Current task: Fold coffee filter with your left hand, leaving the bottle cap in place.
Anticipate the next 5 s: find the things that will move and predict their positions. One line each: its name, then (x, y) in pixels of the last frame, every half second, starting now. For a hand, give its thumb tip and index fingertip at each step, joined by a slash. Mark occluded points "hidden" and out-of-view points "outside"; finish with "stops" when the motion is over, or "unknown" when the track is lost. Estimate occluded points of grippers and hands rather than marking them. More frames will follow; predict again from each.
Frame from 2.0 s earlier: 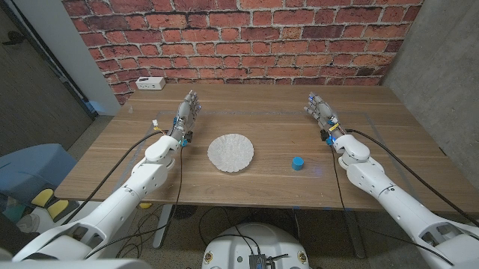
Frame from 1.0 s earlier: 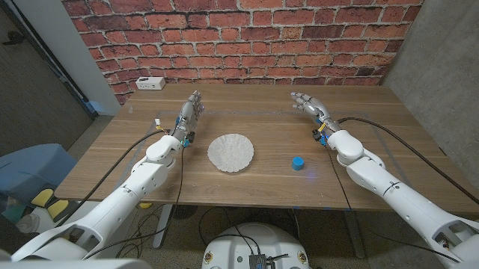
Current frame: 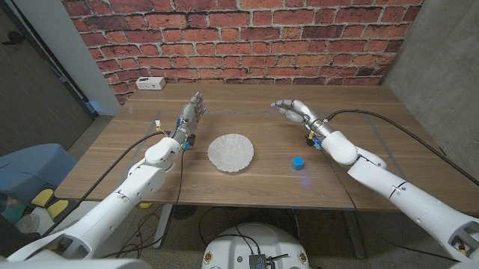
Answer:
left robot hand: (195, 99)/(198, 93) (195, 100)/(199, 93) (196, 103)/(199, 95) (196, 105)/(200, 97) (197, 109)/(201, 101) (199, 115)/(204, 108) (198, 122)/(205, 116) (197, 128)/(205, 122) (202, 132)/(211, 125) (208, 131)/(217, 123) (212, 126)/(221, 118)
right robot hand: (279, 110)/(272, 105) (272, 116)/(264, 110) (264, 123)/(256, 118) (257, 131)/(250, 129) (253, 141)/(245, 140) (251, 151)/(242, 151) (250, 159)/(243, 157) stops

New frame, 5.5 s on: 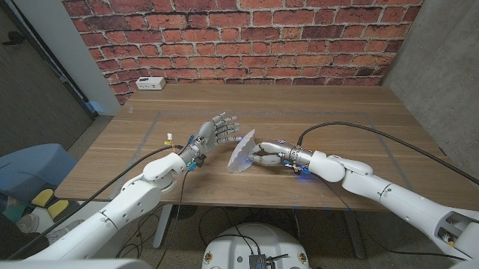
white paper coffee filter: (242, 153) (243, 150) (240, 148) (239, 145) (241, 146) (243, 145) (245, 145) (247, 145) (249, 145) stops
left robot hand: (216, 122)/(225, 113) (223, 124)/(232, 120) (224, 132)/(228, 131) (224, 134)/(228, 136) (231, 132)/(237, 135) (235, 133)/(241, 135) (238, 135)/(244, 137) (241, 135)/(246, 137) (244, 136)/(247, 139) (248, 138)/(248, 140) (249, 139)/(250, 138)
right robot hand: (251, 158)/(246, 158) (252, 156)/(247, 156) (252, 155)/(247, 156) (252, 154)/(247, 155) (254, 153)/(248, 153) (255, 150)/(250, 150) (257, 147)/(252, 146) (260, 139)/(253, 137) (260, 127)/(250, 125) (257, 127)/(249, 124) (255, 129)/(251, 127)

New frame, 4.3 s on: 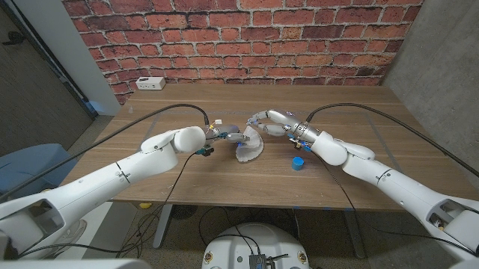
left robot hand: (248, 138)/(247, 140) (249, 139)/(249, 139) (249, 139)/(251, 138) (250, 139)/(253, 137) (249, 141)/(248, 141) (245, 145)/(240, 147) (248, 146)/(243, 150) (250, 143)/(246, 147) (251, 144)/(246, 149) (252, 149)/(242, 156) (254, 146)/(245, 152)
right robot hand: (258, 126)/(248, 123) (256, 128)/(250, 126) (254, 131)/(252, 128) (253, 132)/(254, 130) (254, 132)/(255, 130) (255, 132)/(257, 131) stops

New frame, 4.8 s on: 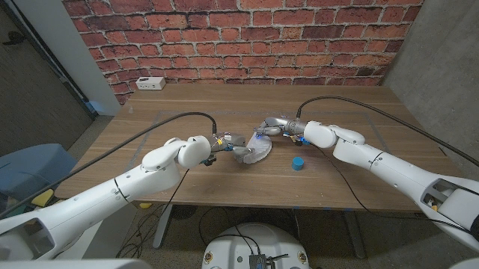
left robot hand: (254, 151)/(242, 159) (253, 137)/(250, 142) (252, 132)/(252, 136) (254, 139)/(249, 145) (258, 144)/(248, 152) (260, 145)/(246, 152) (260, 146)/(245, 153) (260, 139)/(249, 147) (258, 122)/(254, 126) (247, 106)/(245, 101) (229, 94)/(230, 86)
right robot hand: (257, 131)/(259, 130) (257, 130)/(259, 130) (257, 130)/(259, 129) (258, 130)/(260, 129) (258, 129)/(260, 129) (259, 129)/(261, 130) (263, 126)/(262, 129) (269, 113)/(263, 116) (277, 103)/(269, 104) (285, 97)/(279, 95) (293, 95)/(292, 88)

